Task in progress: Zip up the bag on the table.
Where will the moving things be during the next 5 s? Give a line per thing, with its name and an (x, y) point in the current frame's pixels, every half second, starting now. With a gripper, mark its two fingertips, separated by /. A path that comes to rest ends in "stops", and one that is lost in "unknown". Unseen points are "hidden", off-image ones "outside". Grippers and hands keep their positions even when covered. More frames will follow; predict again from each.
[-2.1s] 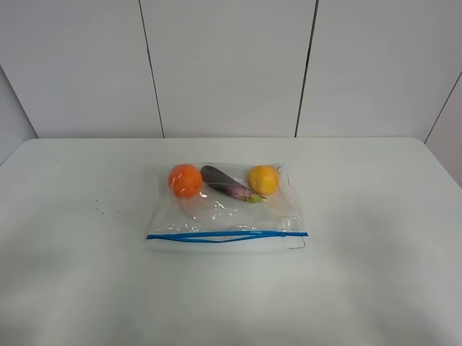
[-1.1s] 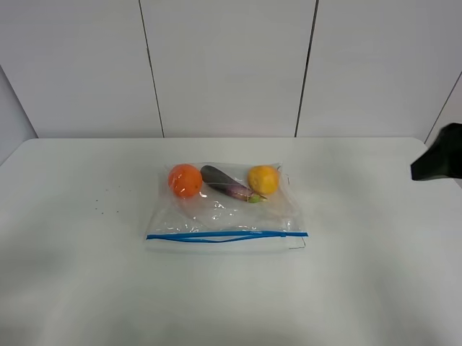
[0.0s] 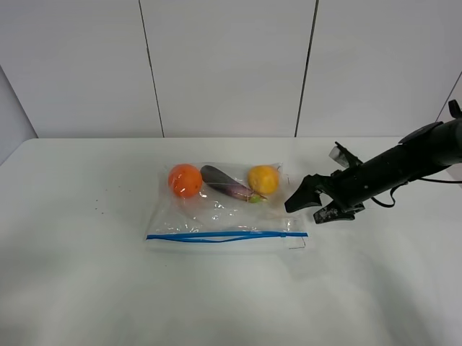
clear zip bag with blue zipper: (227, 204) (227, 204) (224, 202) (220, 196) (215, 187) (206, 176) stops
orange: (185, 180) (185, 180) (184, 178) (185, 175) (186, 171) (186, 166) stops
purple eggplant: (229, 185) (229, 185) (229, 184) (228, 184) (225, 181) (221, 177) stops
left gripper: outside outside outside outside outside outside outside outside outside (57, 163)/(17, 201) (181, 162)/(149, 197)
right gripper: (287, 209)/(315, 220) (272, 217)/(291, 228) (275, 221)/(283, 227) (274, 217)/(277, 223) (267, 203)/(269, 209) (253, 184)/(254, 190) (252, 179)/(253, 185) stops

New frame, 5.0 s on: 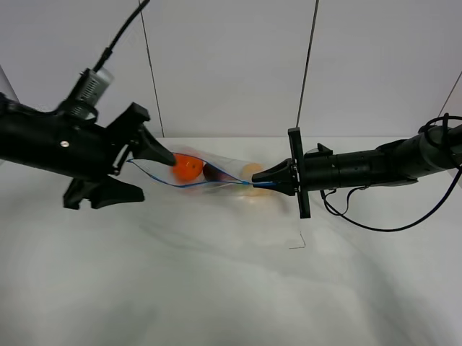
left gripper: (175, 161)/(144, 196) (238, 167)/(215, 209) (257, 157)/(241, 197) (257, 171)/(247, 202) (250, 167)/(243, 196) (255, 178)/(248, 205) (251, 182)/(250, 194) (251, 184)/(250, 190) (200, 165)/(199, 170) (143, 156)/(142, 161) (131, 153)/(127, 162)

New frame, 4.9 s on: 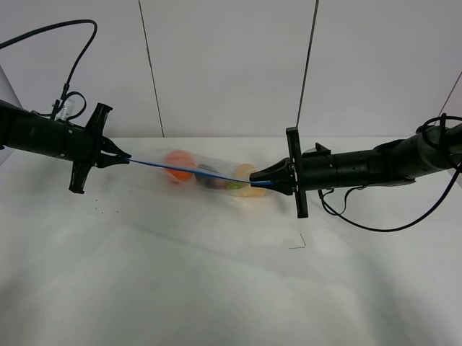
clear zip bag with blue zipper: (200, 174) (199, 175) (199, 175) (199, 175) (199, 176) (198, 177) (198, 177) (198, 177) (198, 177) (198, 179) (201, 189)
orange: (179, 167) (178, 167) (178, 167) (178, 167) (178, 168) (178, 169) (178, 169) (178, 169) (178, 169) (177, 170) (174, 175)
left gripper: (131, 156)/(129, 161) (129, 135)/(114, 164) (121, 125)/(92, 135) (89, 157)/(46, 156) (87, 171)/(44, 168) (84, 185)/(40, 185) (20, 273)/(3, 273) outside outside outside outside
right gripper: (250, 177)/(251, 185) (250, 179)/(251, 185) (250, 179)/(251, 185) (250, 179)/(251, 185) (250, 180)/(251, 187) (250, 181)/(252, 189) (250, 182)/(252, 189) (250, 182)/(252, 189) (250, 182)/(252, 190) (250, 181)/(253, 192) (246, 170)/(259, 209)

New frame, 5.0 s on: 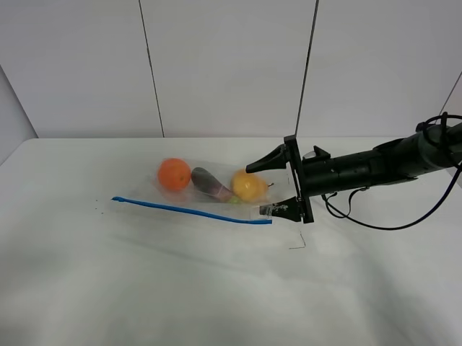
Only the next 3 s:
clear zip bag with blue zipper: (201, 190) (204, 208) stops
orange: (174, 175) (173, 183) stops
right gripper: (246, 169)/(260, 210) (306, 148)/(344, 162) (335, 144)/(383, 149) (375, 215)/(437, 217) (426, 303)/(461, 310) outside outside

